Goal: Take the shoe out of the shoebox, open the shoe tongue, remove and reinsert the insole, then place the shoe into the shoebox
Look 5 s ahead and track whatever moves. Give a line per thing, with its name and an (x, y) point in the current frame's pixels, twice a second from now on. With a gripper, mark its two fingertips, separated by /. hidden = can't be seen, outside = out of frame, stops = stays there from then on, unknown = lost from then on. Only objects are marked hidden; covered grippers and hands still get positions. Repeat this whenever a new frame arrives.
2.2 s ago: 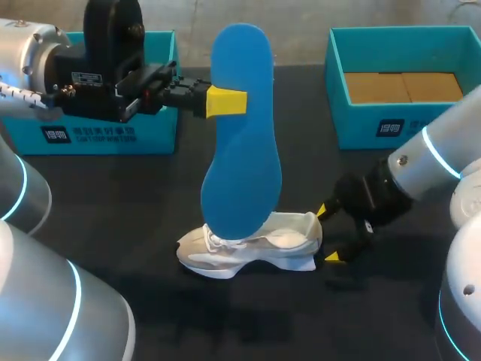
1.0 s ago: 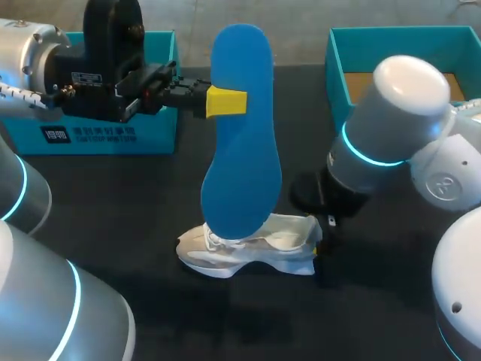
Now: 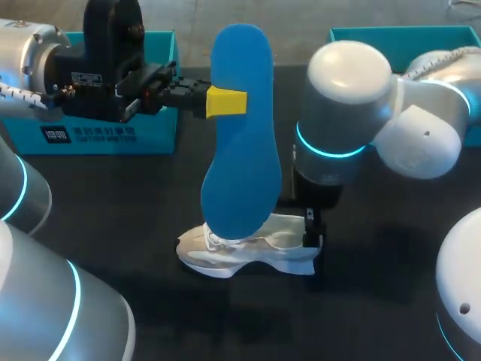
white sneaker: (252, 245) (252, 245) (252, 245) (252, 245) (252, 245) (252, 245) (252, 241) (252, 230) (254, 224) (258, 218) (262, 212)
robot's right gripper: (308, 244)/(305, 206) (294, 229)/(290, 192) (284, 232)/(281, 196) (279, 236)/(278, 203) (280, 236)/(280, 211) (281, 229)/(281, 220) (281, 222)/(281, 220) (284, 212)/(284, 211) (290, 213)/(290, 211) (291, 213)/(292, 211) (295, 210)/(296, 208)

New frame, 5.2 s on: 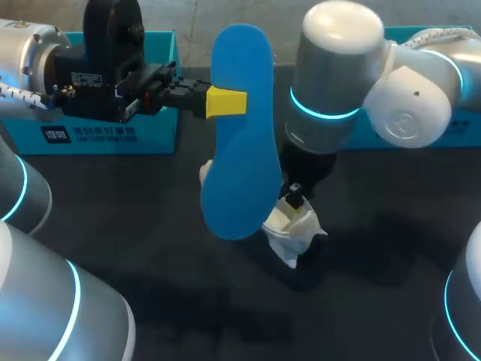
white sneaker: (264, 209) (267, 208) (268, 212) (266, 219) stops
robot's right gripper: (296, 211)/(297, 210) (291, 224)/(293, 224) (287, 236)/(290, 236) (284, 246)/(286, 246) (283, 245)/(285, 246) (283, 247)/(284, 247) (273, 242)/(292, 245) (262, 225)/(302, 232) (280, 205)/(317, 218) (295, 200)/(324, 218) (299, 176)/(319, 202)

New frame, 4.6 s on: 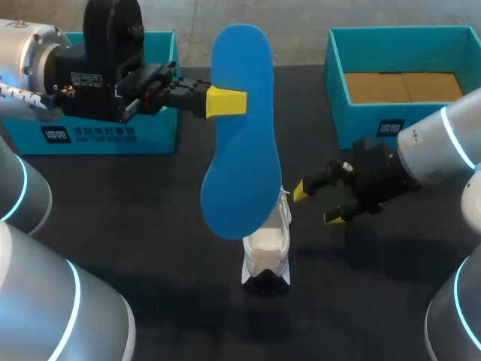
blue and black insole: (242, 136) (242, 136) (242, 136) (242, 136) (242, 136) (236, 120) (229, 99) (222, 79) (221, 96) (220, 114) (220, 138)
robot's left gripper: (247, 99)/(247, 101) (247, 99)/(247, 101) (247, 99)/(247, 101) (247, 99)/(247, 101) (247, 99)/(247, 101) (244, 94)/(244, 96) (226, 58)/(225, 61) (225, 68)/(224, 72) (228, 84)/(228, 88) (218, 115)/(218, 118) (219, 143)/(219, 146)
robot's right gripper: (296, 198)/(323, 217) (301, 174)/(319, 202) (303, 164)/(317, 193) (304, 152)/(315, 183) stops

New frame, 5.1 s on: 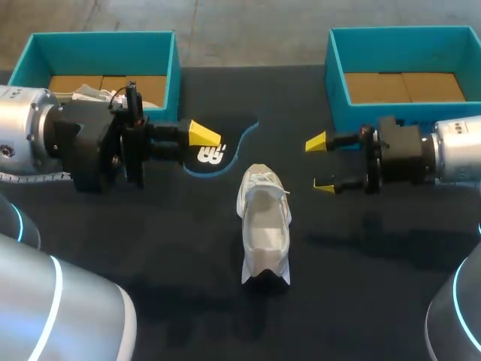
blue and black insole: (220, 143) (223, 157) (222, 175) (221, 180) (223, 192) (228, 192) (231, 191) (226, 187) stops
robot's left gripper: (219, 143)/(219, 146) (221, 167)/(221, 169) (219, 190)/(219, 191) (217, 194)/(217, 196) (217, 212)/(218, 212) (223, 215)/(223, 216) (225, 211)/(225, 212) (220, 208)/(220, 209) stops
robot's right gripper: (306, 149)/(314, 181) (306, 149)/(314, 181) (306, 149)/(314, 181) (306, 149)/(314, 181) (306, 149)/(314, 181) (306, 149)/(314, 181) (306, 149)/(314, 181) (306, 149)/(314, 181) (306, 149)/(314, 181) (306, 149)/(314, 181) (290, 140)/(297, 172)

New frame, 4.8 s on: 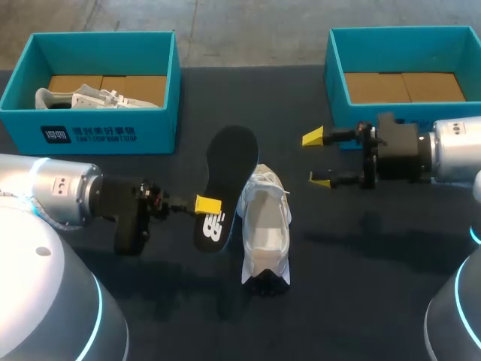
robot's left gripper: (220, 208)/(220, 208) (220, 207)/(220, 208) (220, 208)/(220, 208) (220, 208)/(220, 208) (220, 208)/(220, 208) (220, 208)/(220, 208) (220, 208)/(220, 208) (220, 208)/(220, 208) (220, 208)/(220, 208) (220, 207)/(221, 209) (213, 199)/(219, 209)
robot's right gripper: (303, 143)/(310, 175) (271, 142)/(279, 175) (250, 153)/(256, 175) (239, 153)/(245, 173) (235, 154)/(240, 170) (230, 157)/(233, 170) (228, 159)/(230, 168) (234, 158)/(236, 166) (237, 162)/(238, 165) stops

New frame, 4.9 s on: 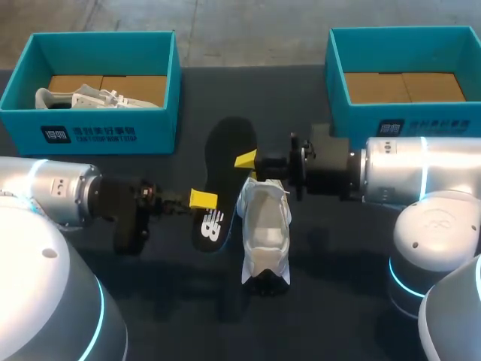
blue and black insole: (225, 182) (229, 189) (230, 191) stops
robot's left gripper: (216, 201)/(221, 210) (189, 189)/(195, 203) (151, 158)/(150, 182) (150, 140)/(133, 163) (176, 128)/(146, 153) (203, 105)/(162, 128) (231, 98)/(186, 116) (254, 100)/(205, 108) (263, 102)/(212, 99) (270, 100)/(218, 92) (254, 98)/(202, 99)
robot's right gripper: (235, 164)/(236, 166) (239, 171)/(240, 172) (241, 178)/(241, 179) stops

